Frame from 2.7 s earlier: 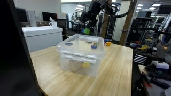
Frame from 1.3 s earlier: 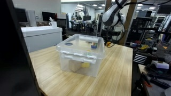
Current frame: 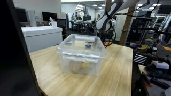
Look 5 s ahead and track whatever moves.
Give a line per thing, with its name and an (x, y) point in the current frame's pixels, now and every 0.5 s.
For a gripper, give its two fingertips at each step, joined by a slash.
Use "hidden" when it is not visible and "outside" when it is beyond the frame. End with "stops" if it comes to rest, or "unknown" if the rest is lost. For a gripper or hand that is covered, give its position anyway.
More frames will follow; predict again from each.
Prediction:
green toy block: hidden hidden (88, 31) (84, 35) (82, 53) stops
orange block: (95, 44) (95, 44) (95, 44) (95, 44) (95, 44) (95, 44) (95, 44) (95, 44) (95, 44) (94, 43) (90, 38)
robot gripper: (94, 45)/(99, 46) (95, 43)/(98, 44) (86, 30)/(90, 32) (80, 32)/(88, 33) (88, 32)/(95, 34) (92, 34)/(100, 37) (97, 37)/(104, 39) (96, 39)/(102, 41) (94, 42)/(99, 43) (92, 43)/(96, 44) (88, 38)/(93, 39)

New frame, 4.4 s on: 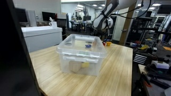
green and blue toy block: (86, 53) (86, 53) (86, 53) (86, 53) (86, 53) (86, 53) (86, 53) (86, 53) (83, 53) (82, 53) (81, 54)
orange block: (95, 44) (91, 39) (87, 35) (85, 34) (89, 49) (92, 64) (92, 65) (93, 65) (92, 64) (91, 65) (90, 65)
robot gripper: (93, 44)/(97, 45) (89, 39)/(93, 40) (85, 34)/(90, 36) (83, 31)/(88, 32) (88, 31)/(95, 33) (94, 32)/(101, 34) (95, 38)/(102, 41) (90, 44)/(96, 45) (85, 43)/(92, 45) (85, 44)/(91, 45) (86, 43)/(89, 43)

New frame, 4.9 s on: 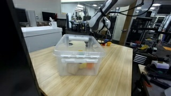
blue studded toy brick: (87, 46) (86, 36) (84, 32) (84, 51) (81, 58) (81, 60) stops
robot gripper: (86, 45)/(89, 46) (85, 36)/(88, 37) (82, 29)/(88, 31) (80, 30)/(88, 32) (92, 29)/(99, 31) (96, 36)/(103, 38) (96, 40)/(103, 42) (95, 40)/(102, 41) (96, 38)/(103, 40) (97, 38)/(105, 40) (98, 42)/(105, 43)

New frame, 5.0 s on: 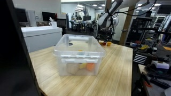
robot gripper: (98, 42)/(105, 43) (98, 43)/(103, 44) (98, 42)/(103, 43) (97, 40)/(104, 41) (97, 38)/(105, 40) (98, 40)/(105, 41) (98, 42)/(105, 43) (98, 42)/(104, 43) (97, 42)/(102, 43) (97, 43)/(102, 44) (97, 44)/(103, 45)

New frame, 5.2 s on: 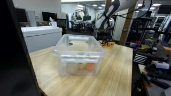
small yellow toy block: (104, 44) (101, 45) (101, 45) (101, 45) (100, 44) (100, 44) (100, 44) (100, 44) (100, 44) hidden hidden
robot gripper: (98, 44)/(103, 45) (95, 43)/(101, 44) (96, 38)/(103, 39) (98, 40)/(105, 41) (100, 42)/(107, 43) (97, 41)/(105, 42) (101, 41)/(107, 41) (103, 41)/(109, 40) (104, 40)/(108, 39) (102, 42)/(105, 41) (100, 43)/(102, 43)

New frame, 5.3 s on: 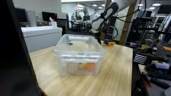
robot gripper: (99, 44)/(101, 45) (97, 41)/(99, 40) (96, 38)/(98, 37) (97, 39)/(99, 39) (96, 41)/(99, 40) (95, 41)/(98, 40) (94, 41)/(97, 40) (92, 41)/(95, 40) (91, 42)/(94, 41) (91, 43)/(94, 43) (92, 45)/(95, 44)

